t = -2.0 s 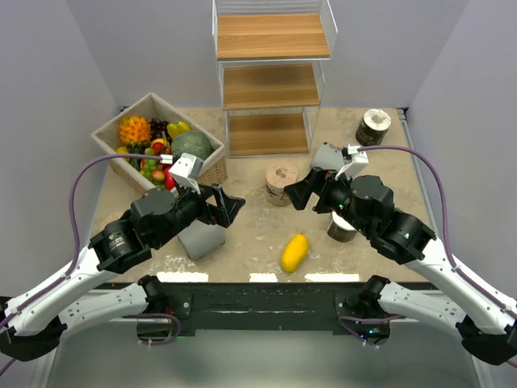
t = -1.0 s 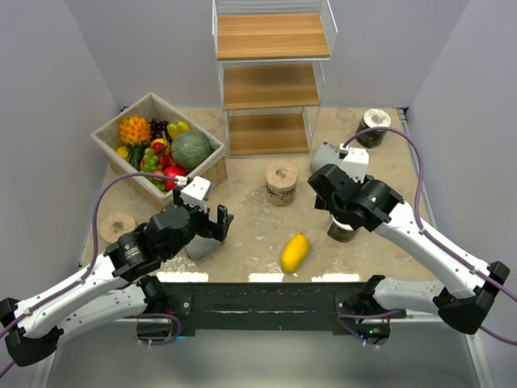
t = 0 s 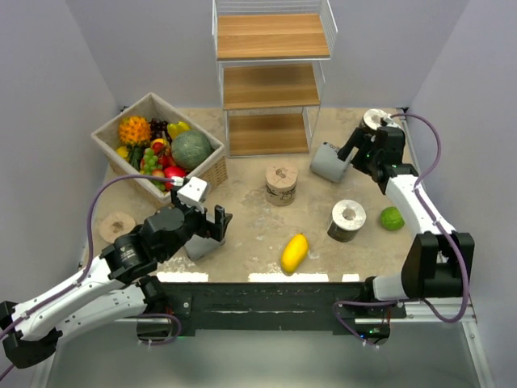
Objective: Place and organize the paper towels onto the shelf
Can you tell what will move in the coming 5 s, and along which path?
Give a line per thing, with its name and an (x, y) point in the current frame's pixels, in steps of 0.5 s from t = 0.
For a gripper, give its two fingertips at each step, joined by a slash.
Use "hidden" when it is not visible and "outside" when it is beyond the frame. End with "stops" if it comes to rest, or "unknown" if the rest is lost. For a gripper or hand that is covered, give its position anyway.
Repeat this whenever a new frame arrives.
grey wrapped paper towel roll: (330, 162) (329, 161) (327, 160) (330, 164) (336, 165) (336, 164) (335, 164) (332, 163) (319, 158) (300, 156) (303, 158)
robot's right gripper: (339, 153)/(361, 165) (335, 159)/(351, 170) (330, 155)/(339, 163) (329, 153)/(337, 154) (326, 147)/(345, 146) (340, 155)/(357, 165) (337, 157)/(351, 169) (333, 158)/(339, 165) (338, 140)/(343, 140) (326, 146)/(341, 147) (308, 138)/(328, 144)

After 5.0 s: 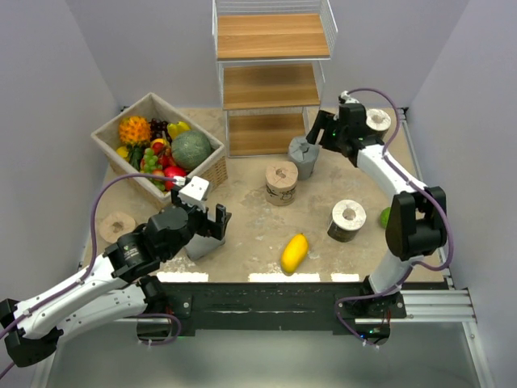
grey wrapped paper towel roll: (303, 158) (303, 158) (303, 158) (303, 158) (302, 158) (302, 158) (303, 160) (304, 115) (303, 52) (308, 22) (308, 20)
robot's right gripper: (308, 138)/(328, 144) (309, 149)/(329, 157) (302, 138)/(323, 143) (287, 140)/(308, 142) (284, 150)/(303, 150) (288, 151)/(303, 151) (292, 152)/(301, 151) (298, 110)/(307, 107) (304, 44)/(315, 38) (274, 38)/(284, 31) (279, 29)/(289, 23)

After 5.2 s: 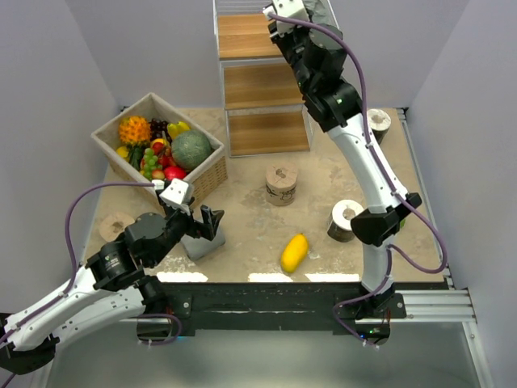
grey wrapped paper towel roll: (201, 238) (201, 238) (201, 238) (201, 238) (201, 238) (201, 238) (201, 238) (201, 238) (210, 229) (223, 222) (231, 224)
robot's left gripper: (195, 198)/(223, 210) (195, 198)/(223, 210) (195, 198)/(223, 210) (195, 198)/(223, 210) (184, 199)/(214, 207) (174, 213)/(202, 214) (163, 215)/(189, 213) (164, 215)/(190, 213) (164, 215)/(190, 212) (164, 215)/(190, 212) (169, 211)/(198, 211)
robot's right gripper: (287, 24)/(298, 18) (287, 22)/(304, 13) (292, 3)/outside (287, 9)/outside (279, 103)/(302, 97) (230, 207)/(248, 200) (208, 226)/(223, 218) (204, 236)/(212, 231) (206, 234)/(210, 231) (228, 209)/(235, 205) (224, 221)/(241, 210)

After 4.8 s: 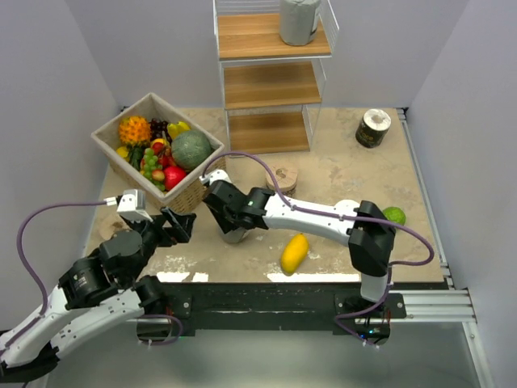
grey wrapped paper towel roll: (231, 222) (232, 226) (232, 226) (232, 226) (232, 226) (232, 226) (230, 218) (239, 122) (251, 56) (255, 27) (257, 26)
robot's left gripper: (167, 215)/(194, 214) (181, 203)/(213, 207) (221, 206)/(246, 218) (232, 216)/(253, 229) (232, 223)/(250, 234) (233, 222)/(247, 230) (231, 219)/(240, 224) (234, 117)/(246, 122) (255, 59)/(268, 67) (262, 36)/(273, 44) (261, 29)/(271, 37)
robot's right gripper: (226, 221)/(237, 214) (238, 211)/(259, 200) (298, 202)/(320, 197) (302, 202)/(325, 197) (302, 202)/(325, 197) (306, 201)/(328, 197) (305, 201)/(328, 196) (297, 196)/(321, 188) (312, 194)/(335, 187) (309, 197)/(331, 189) (304, 195)/(328, 186)

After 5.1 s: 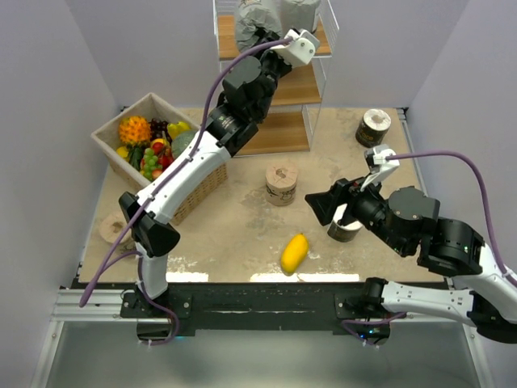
grey wrapped paper towel roll: (258, 26) (259, 24) (259, 25) (258, 25) (249, 49) (225, 190) (217, 241) (221, 263) stops
robot's left gripper: (264, 31)/(274, 39) (266, 30)/(277, 39) (268, 32)/(278, 40) (260, 17)/(278, 30) (252, 1)/(275, 14) (248, 12)/(271, 25) (182, 105)/(213, 109) (177, 206)/(204, 202) (190, 255)/(212, 247) (193, 261)/(213, 252) (193, 260)/(214, 250)
robot's right gripper: (305, 195)/(328, 186) (311, 193)/(334, 184) (315, 191)/(338, 181) (311, 189)/(335, 179) (306, 188)/(330, 177) (303, 187)/(328, 176) (275, 215)/(296, 205) (227, 246)/(243, 235) (236, 256)/(249, 248) (238, 252)/(250, 246) (237, 252)/(250, 245)

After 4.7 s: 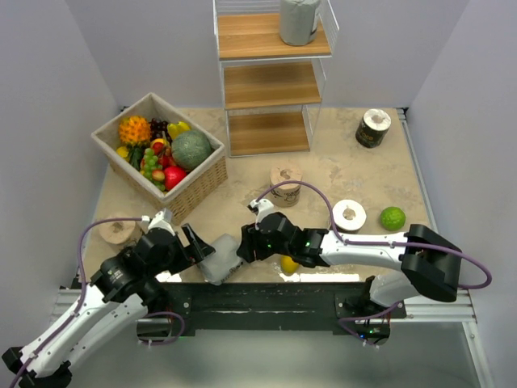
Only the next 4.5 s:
grey wrapped paper towel roll: (221, 259) (221, 259) (221, 258) (230, 250) (241, 241) (242, 241) (242, 241) (242, 236) (243, 204) (244, 171)
robot's left gripper: (194, 260)/(213, 250) (191, 255)/(211, 244) (187, 253)/(207, 243) (187, 247)/(210, 240) (194, 239)/(218, 235) (211, 230)/(235, 231) (233, 225)/(254, 236) (238, 230)/(257, 244) (240, 236)/(253, 247) (242, 214)/(251, 220)
robot's right gripper: (239, 252)/(250, 246) (234, 251)/(249, 243) (229, 245)/(240, 238) (250, 231)/(261, 227) (261, 225)/(275, 220) (276, 209)/(293, 204) (295, 208)/(314, 203) (303, 208)/(322, 203) (303, 208)/(322, 204) (305, 203)/(324, 198)

